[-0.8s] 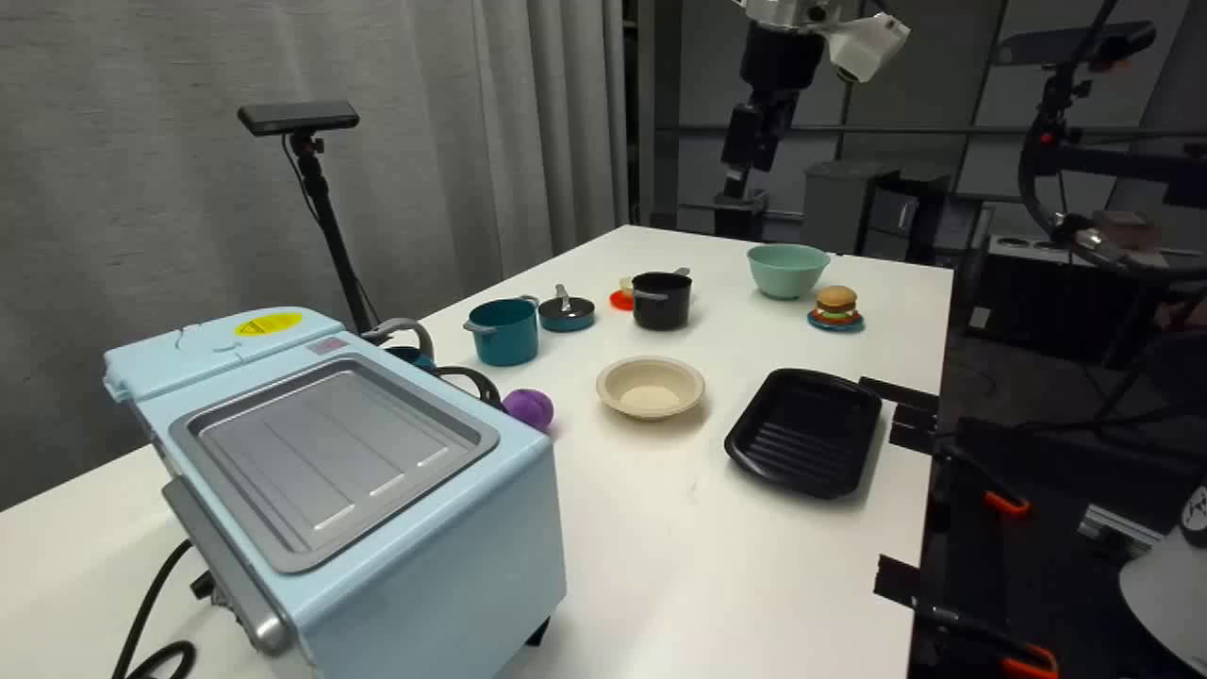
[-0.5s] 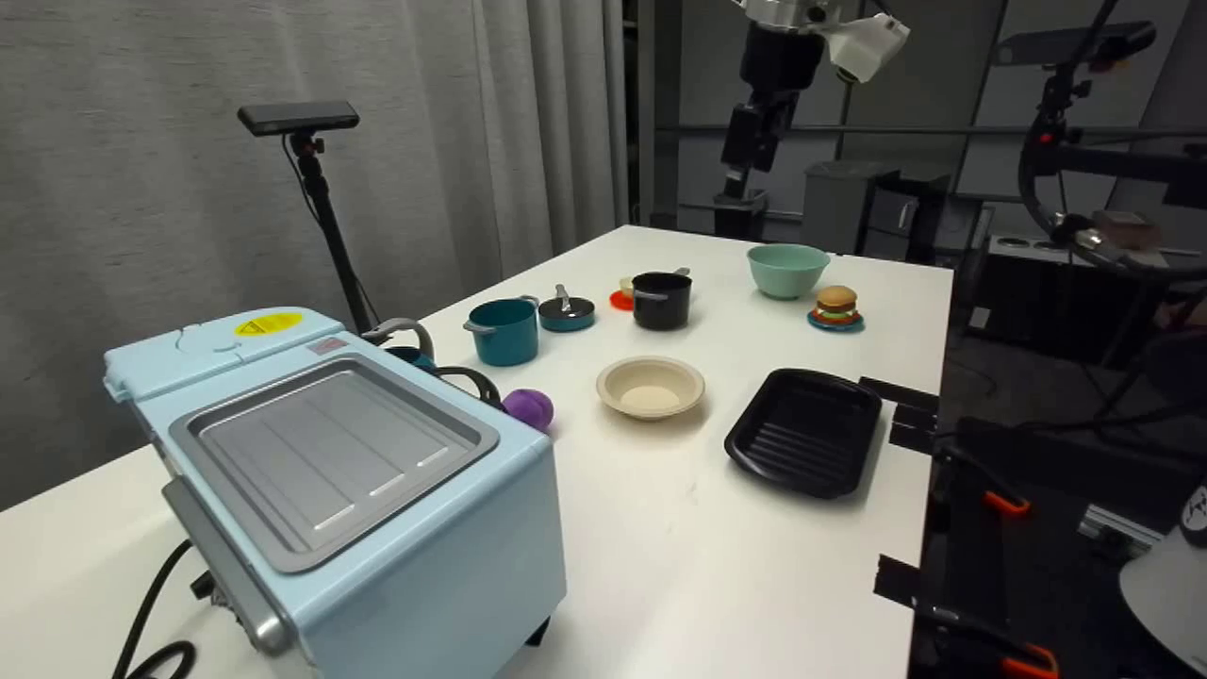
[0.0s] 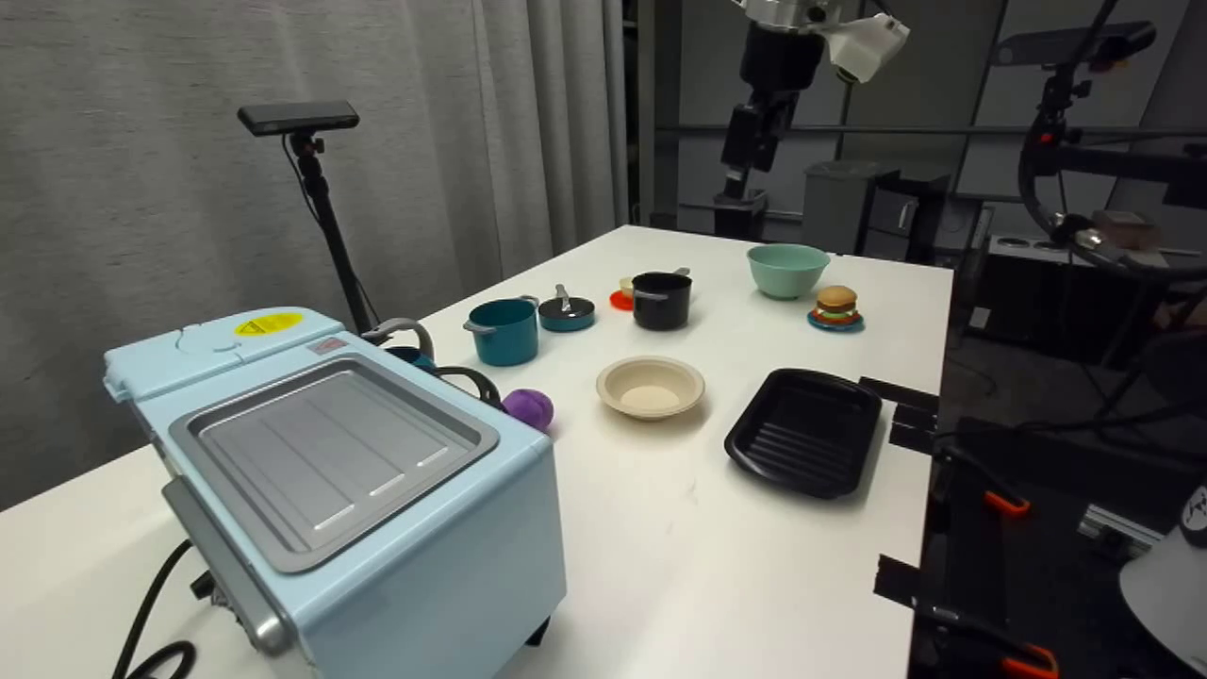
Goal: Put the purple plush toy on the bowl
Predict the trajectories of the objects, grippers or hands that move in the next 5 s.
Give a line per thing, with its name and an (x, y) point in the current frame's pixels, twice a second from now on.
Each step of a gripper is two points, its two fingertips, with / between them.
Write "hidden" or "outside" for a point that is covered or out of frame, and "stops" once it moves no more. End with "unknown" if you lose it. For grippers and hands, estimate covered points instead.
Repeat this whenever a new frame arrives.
purple plush toy: (528, 411) (528, 411) (528, 411) (528, 411) (517, 415) (500, 404) (531, 374) (585, 338) (637, 358) (652, 385) (651, 385)
black robot gripper: (732, 196)/(764, 172) (649, 246)/(683, 220) (569, 300)/(606, 273) (513, 382)/(553, 354) (493, 421)/(523, 399) (487, 412)/(507, 395) (520, 383)/(538, 367) (573, 349)/(593, 332) (628, 373)/(645, 355) (642, 398)/(658, 379) (630, 400)/(653, 372)

